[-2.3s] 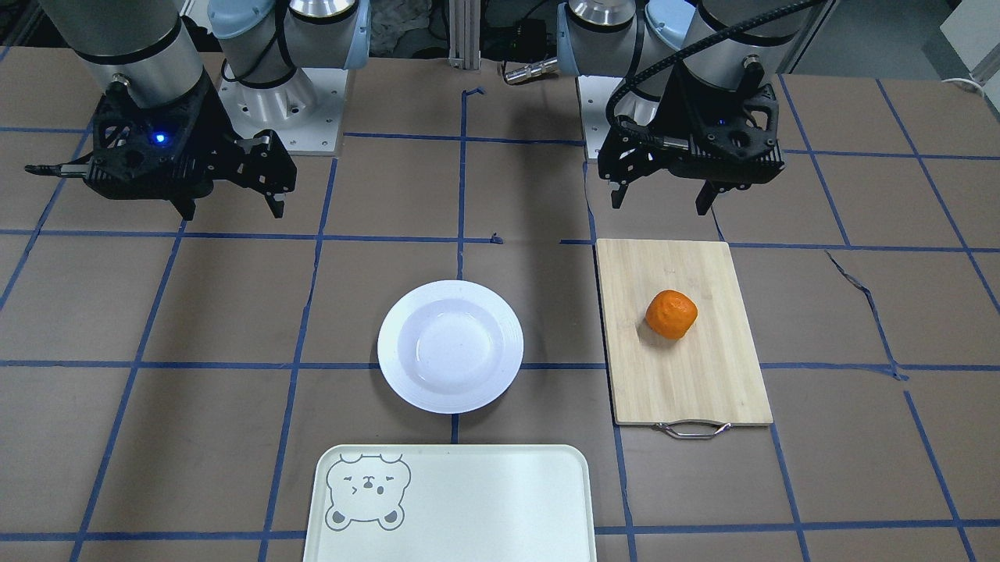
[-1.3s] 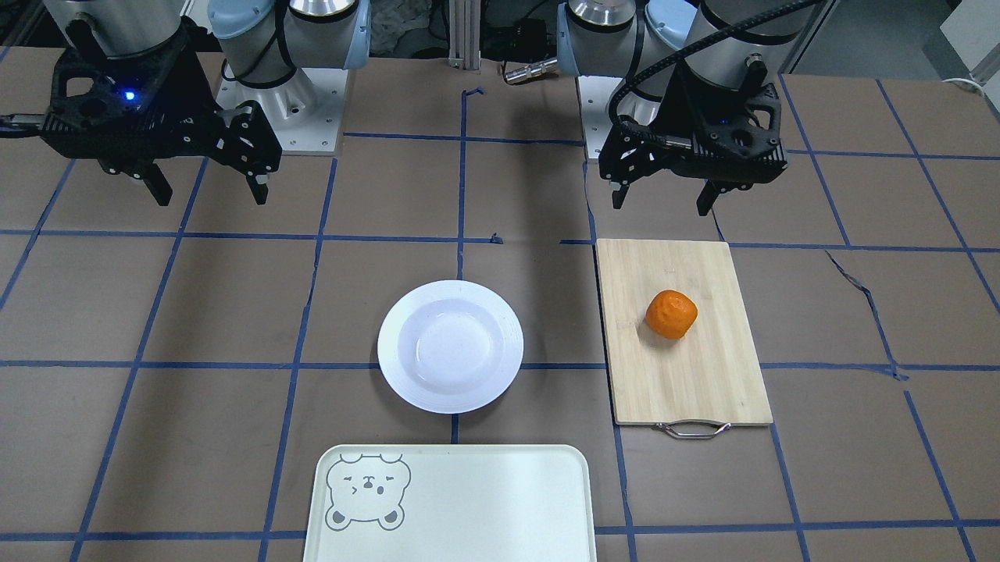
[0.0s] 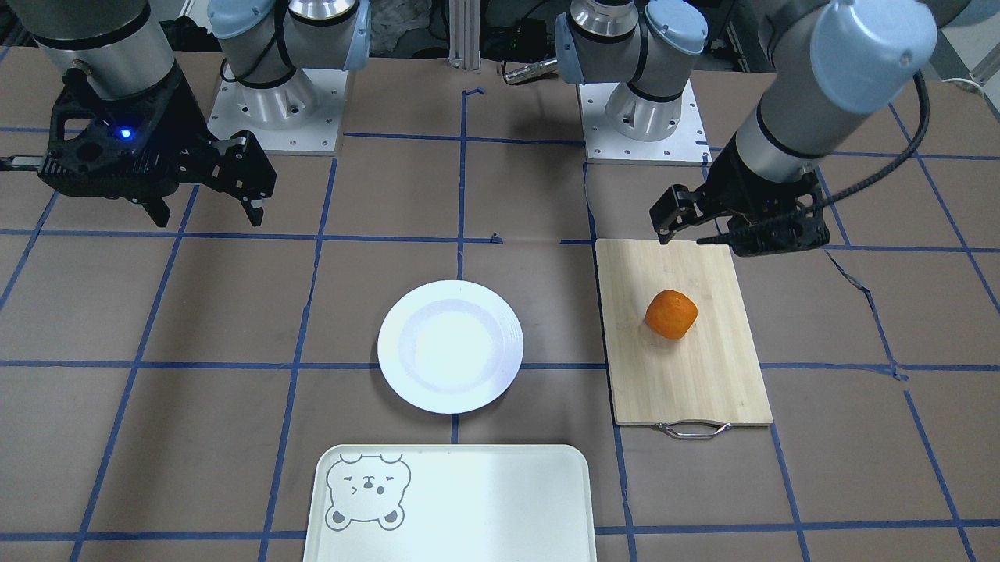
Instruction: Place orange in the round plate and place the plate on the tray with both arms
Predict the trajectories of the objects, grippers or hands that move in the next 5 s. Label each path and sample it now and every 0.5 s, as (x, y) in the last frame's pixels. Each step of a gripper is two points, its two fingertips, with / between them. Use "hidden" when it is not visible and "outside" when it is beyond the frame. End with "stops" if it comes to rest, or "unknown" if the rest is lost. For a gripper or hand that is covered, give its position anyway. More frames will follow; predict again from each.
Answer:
orange: (670, 314) (670, 314) (670, 314) (670, 314) (621, 321) (545, 331) (494, 331) (463, 333) (455, 336) stops
robot's left gripper: (728, 229)/(663, 237) (721, 277)/(670, 293) (699, 303)/(653, 318) (691, 315)/(650, 326) (665, 331)/(626, 338) (558, 328)/(518, 336) (492, 332)/(452, 336) (489, 337)/(439, 341) (515, 307)/(454, 309) (614, 197)/(544, 197) (668, 181)/(594, 177)
robot's right gripper: (256, 221)/(171, 221) (257, 225)/(172, 225) (257, 225)/(172, 225) (257, 225)/(172, 225) (257, 225)/(173, 225) (258, 224)/(173, 224) (258, 224)/(174, 224) (260, 226)/(176, 226) (284, 261)/(207, 265) (329, 319)/(266, 321) (372, 323)/(328, 332)

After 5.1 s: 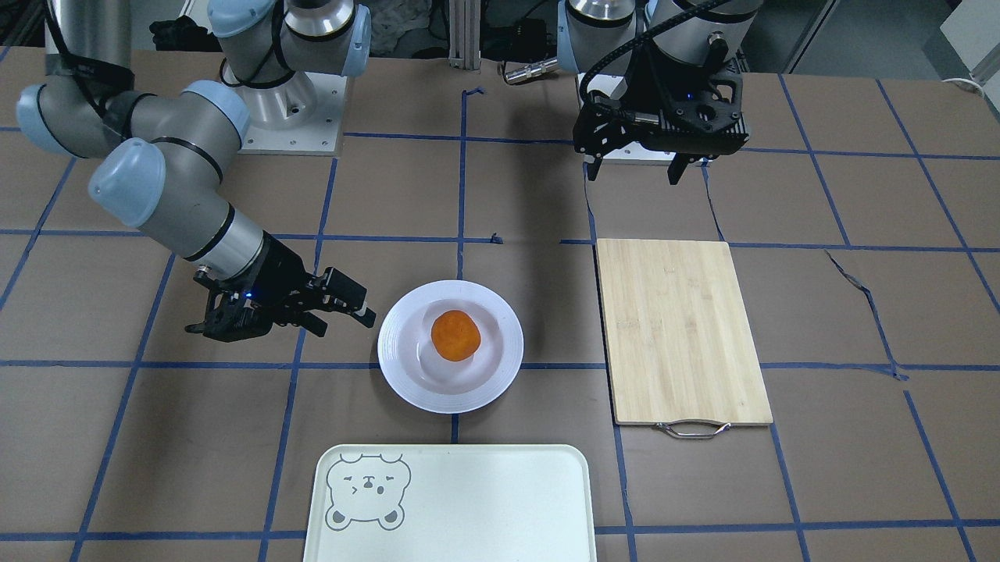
orange: (455, 336) (455, 336) (455, 336) (455, 336) (455, 336) (459, 335) (464, 333) (470, 337) (476, 347) (482, 357) (470, 453)
white round plate: (450, 347) (450, 347) (450, 347) (450, 347) (450, 347) (453, 346) (456, 345) (456, 350) (452, 361) (449, 372) (432, 459)
robot's right gripper: (377, 319)/(335, 329) (393, 304)/(360, 321) (400, 303)/(369, 322) (404, 309)/(375, 327) (412, 314)/(383, 331) (428, 310)/(400, 327) (428, 315)/(413, 324) (422, 321)/(419, 323) (420, 325)/(417, 325) (413, 333)/(411, 334) (386, 415)/(384, 415)

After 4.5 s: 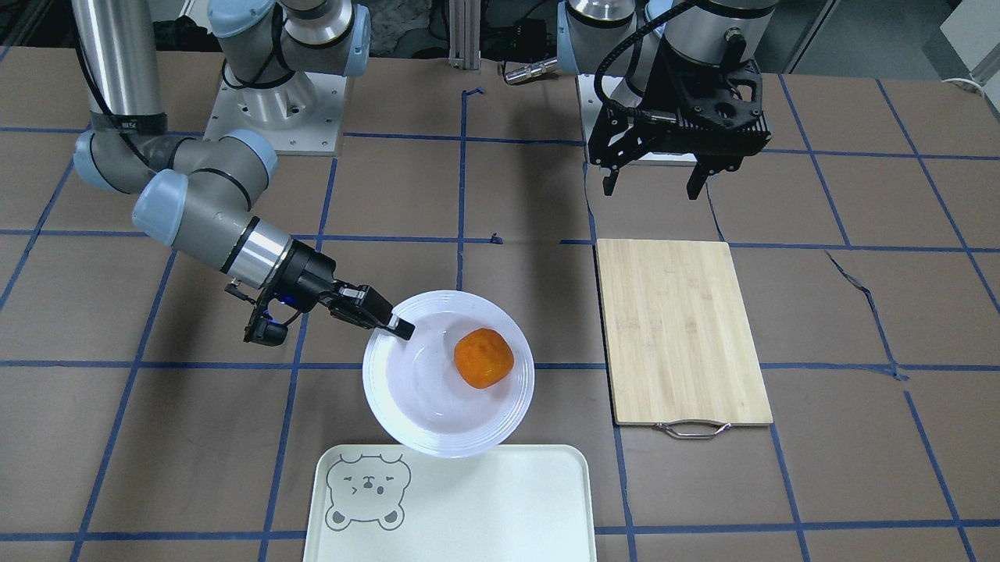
orange: (483, 357) (469, 460) (459, 533) (460, 538) (475, 527) (489, 516) (482, 508) (474, 501) (473, 502) (476, 507) (480, 512)
white round plate: (448, 373) (431, 465) (420, 532) (425, 537) (442, 527) (459, 518) stops
robot's left gripper: (686, 194)/(610, 191) (686, 194)/(610, 191) (686, 194)/(610, 191) (686, 194)/(610, 191) (685, 194)/(610, 191) (685, 194)/(610, 190) (685, 194)/(609, 191) (684, 194)/(608, 190) (681, 217)/(606, 212) (656, 332)/(582, 327) (600, 440)/(528, 431)
robot's right gripper: (412, 335)/(410, 336) (384, 424)/(382, 423) (378, 504)/(375, 503) (392, 503)/(390, 502) (415, 491)/(412, 490) (417, 489)/(409, 485) (369, 522)/(339, 508) (294, 461)/(241, 449) (304, 299)/(226, 288) (299, 218)/(218, 211) (294, 233)/(207, 231)

